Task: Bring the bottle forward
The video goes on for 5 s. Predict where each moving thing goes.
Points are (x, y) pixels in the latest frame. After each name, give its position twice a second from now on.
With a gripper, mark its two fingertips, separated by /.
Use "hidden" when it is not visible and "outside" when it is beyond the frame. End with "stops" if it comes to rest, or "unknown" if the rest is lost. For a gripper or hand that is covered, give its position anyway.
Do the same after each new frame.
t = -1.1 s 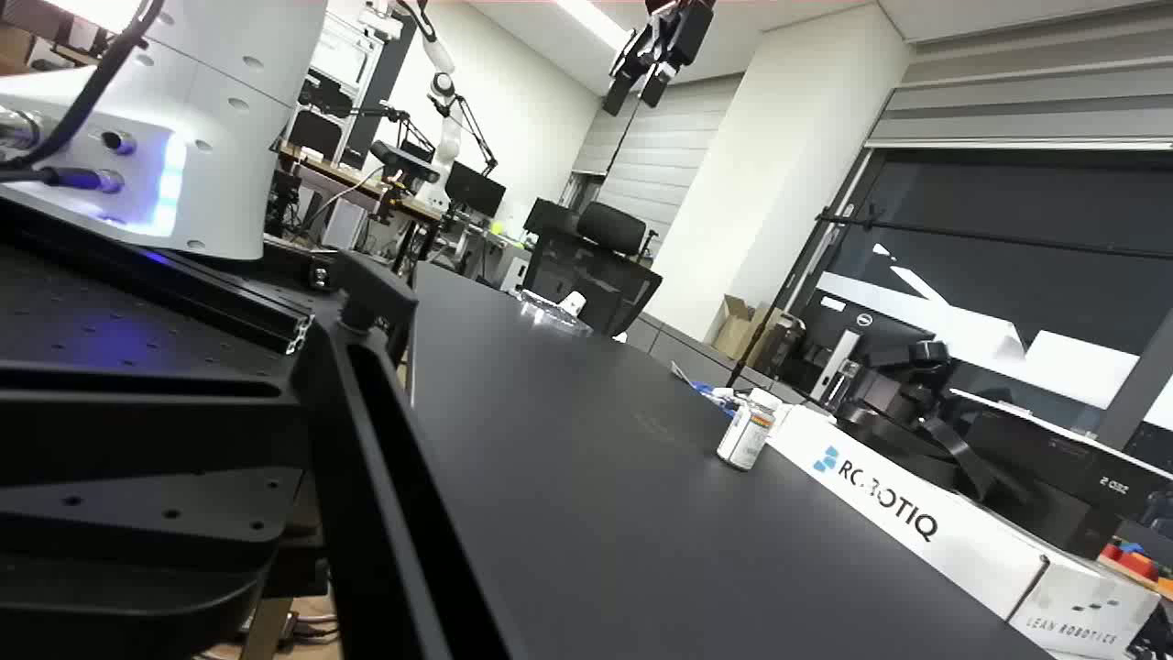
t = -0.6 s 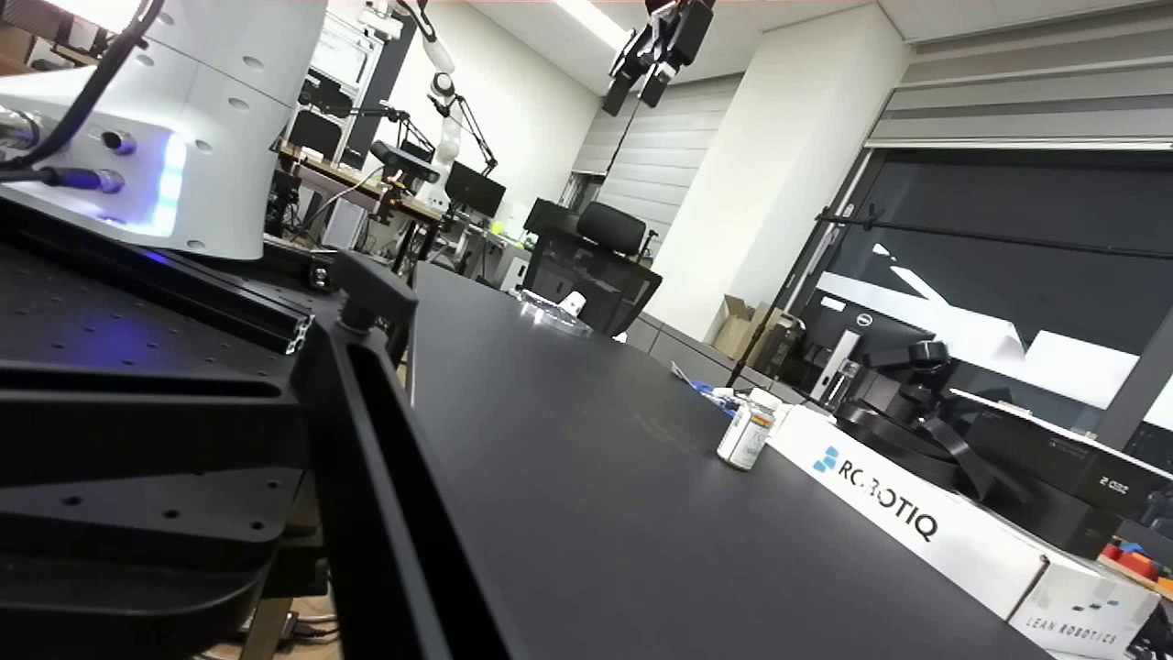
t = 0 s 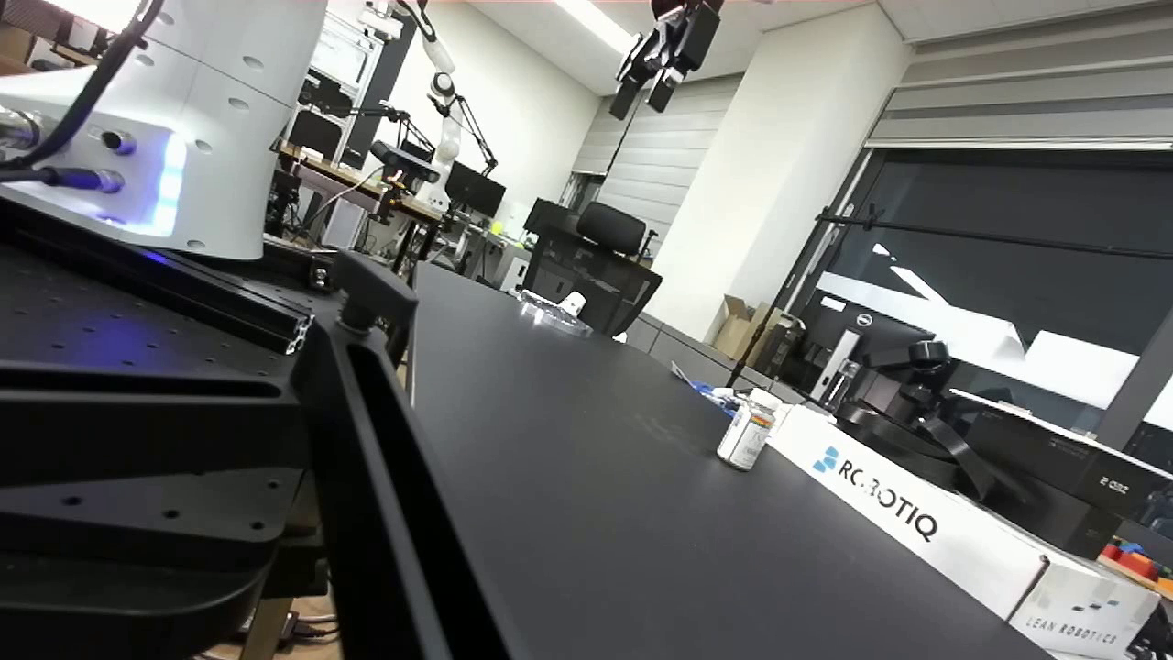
small white pill bottle: (748, 431) (748, 431) (748, 431) (748, 431) (748, 431) (748, 431) (748, 431) (748, 431) (746, 431) (719, 378) (673, 304)
gripper: (655, 112)/(619, 119) (731, 185)/(690, 184) (760, 228)/(717, 223) (773, 238)/(730, 232) (816, 299)/(774, 286) (829, 353)/(788, 337) (812, 391)/(773, 372) (790, 418)/(753, 396) (767, 429)/(741, 412) (746, 385)/(726, 372) (689, 301)/(669, 291)

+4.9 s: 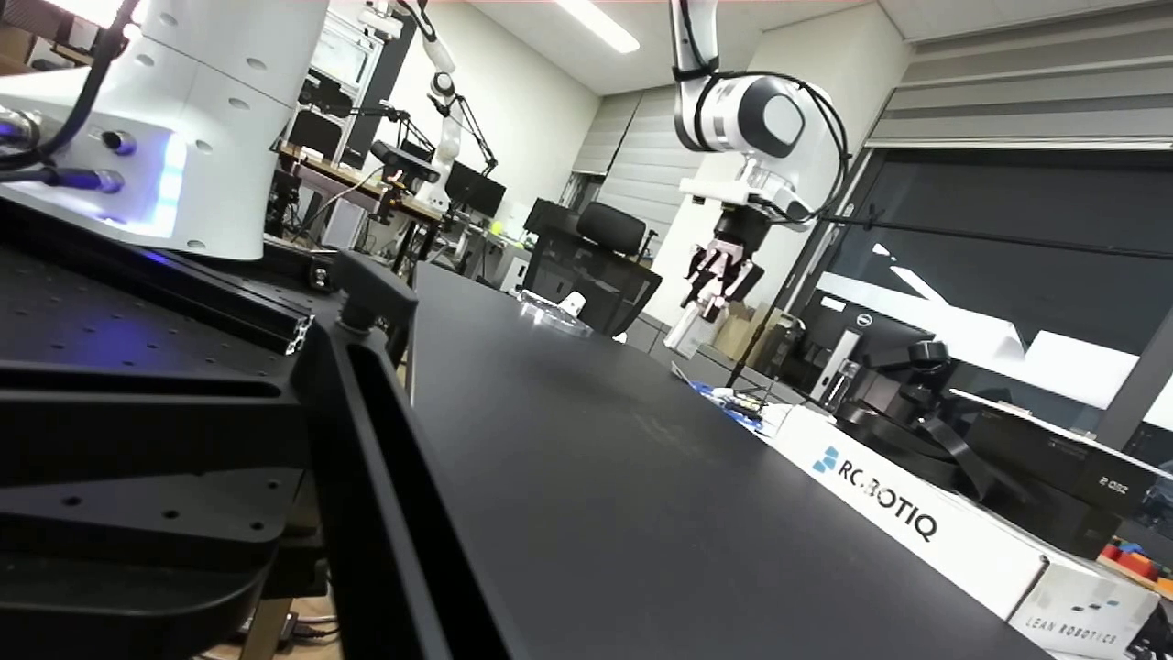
small white pill bottle: (693, 325) (630, 268) (583, 237) (557, 220) (563, 252) (567, 288) (569, 319) (570, 335) stops
gripper: (709, 322)/(689, 312) (636, 249)/(615, 240) (580, 217)/(557, 207) (578, 216)/(555, 206) (586, 242)/(563, 233) (588, 290)/(565, 280) (586, 322)/(564, 311) (590, 330)/(568, 319) (588, 332)/(567, 321) (588, 332)/(561, 318) (607, 293)/(570, 277)

